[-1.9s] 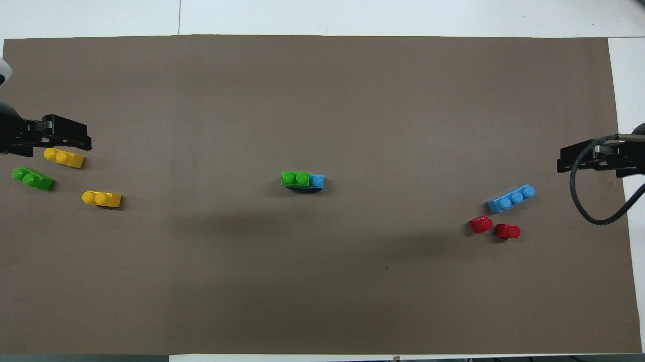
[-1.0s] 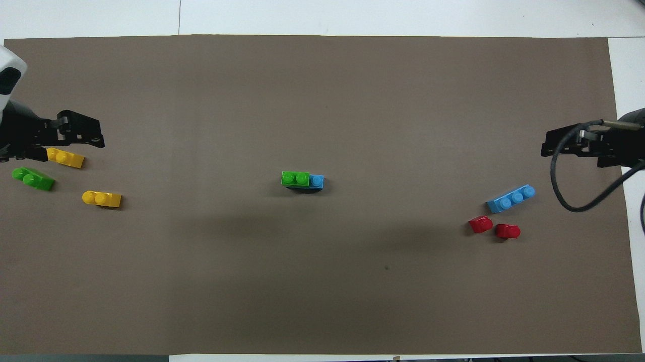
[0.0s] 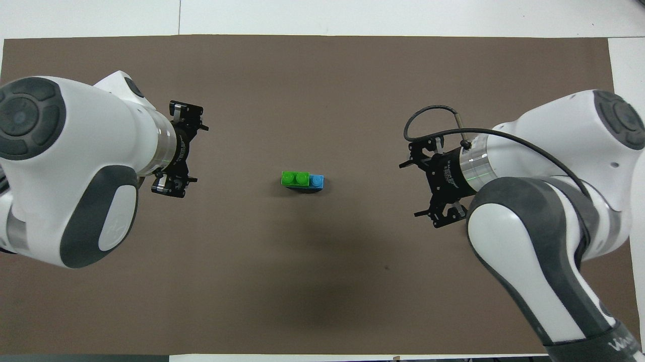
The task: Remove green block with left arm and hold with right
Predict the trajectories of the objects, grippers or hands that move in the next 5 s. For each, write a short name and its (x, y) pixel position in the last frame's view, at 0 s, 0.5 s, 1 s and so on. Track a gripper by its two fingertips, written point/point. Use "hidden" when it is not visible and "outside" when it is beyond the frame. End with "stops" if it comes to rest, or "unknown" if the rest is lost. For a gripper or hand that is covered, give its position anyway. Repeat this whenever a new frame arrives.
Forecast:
green block: (295, 179) (295, 179) (295, 179) (295, 179) (295, 179) (295, 179) (297, 182) (298, 182) (301, 178) (300, 176) (286, 168)
robot's left gripper: (201, 128)/(191, 175) (247, 135)/(247, 179) (271, 151)/(274, 192) (279, 158)/(283, 197) (281, 156)/(286, 194) (284, 158)/(288, 195) (284, 158)/(288, 195) (284, 158)/(289, 194) (291, 171)/(293, 184) (291, 171)/(293, 184) (276, 160)/(278, 175)
robot's right gripper: (417, 211)/(403, 167) (358, 203)/(353, 161) (337, 203)/(333, 165) (331, 199)/(328, 163) (322, 199)/(318, 163) (316, 202)/(313, 170) (315, 190)/(314, 177) (317, 189)/(316, 176) stops

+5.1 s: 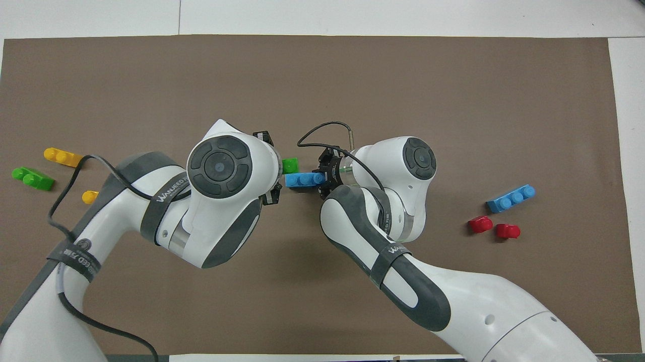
green block: (282, 166) (243, 163) (187, 151) (140, 148) (128, 146) (127, 143) (129, 138) stops
long blue block: (305, 180) (339, 163) (419, 154) (463, 164) (480, 163) (483, 160) (476, 162) stops
robot's left gripper: (271, 159)/(273, 174) (232, 154)/(233, 170) (175, 140)/(172, 155) (126, 138)/(122, 153) (120, 134)/(116, 148) (122, 131)/(117, 143) (123, 127)/(119, 139) (127, 122)/(118, 143) (122, 108)/(100, 137) (108, 106)/(72, 129) (93, 129)/(42, 138)
robot's right gripper: (316, 186)/(315, 173) (350, 165)/(348, 152) (435, 157)/(430, 144) (473, 170)/(467, 157) (491, 165)/(486, 153) (491, 163)/(487, 151) (484, 165)/(480, 153) (482, 173)/(473, 141) (511, 165)/(488, 128) (570, 158)/(522, 141) (589, 158)/(536, 154)

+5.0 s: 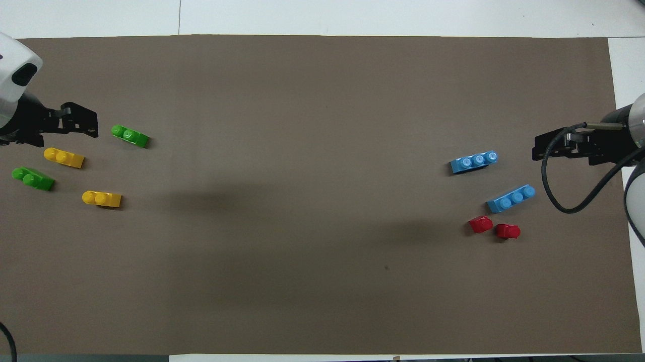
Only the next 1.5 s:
robot's left gripper: (91, 131)/(39, 140) (78, 159)/(22, 164) (85, 167)/(31, 173) (85, 167)/(31, 173)

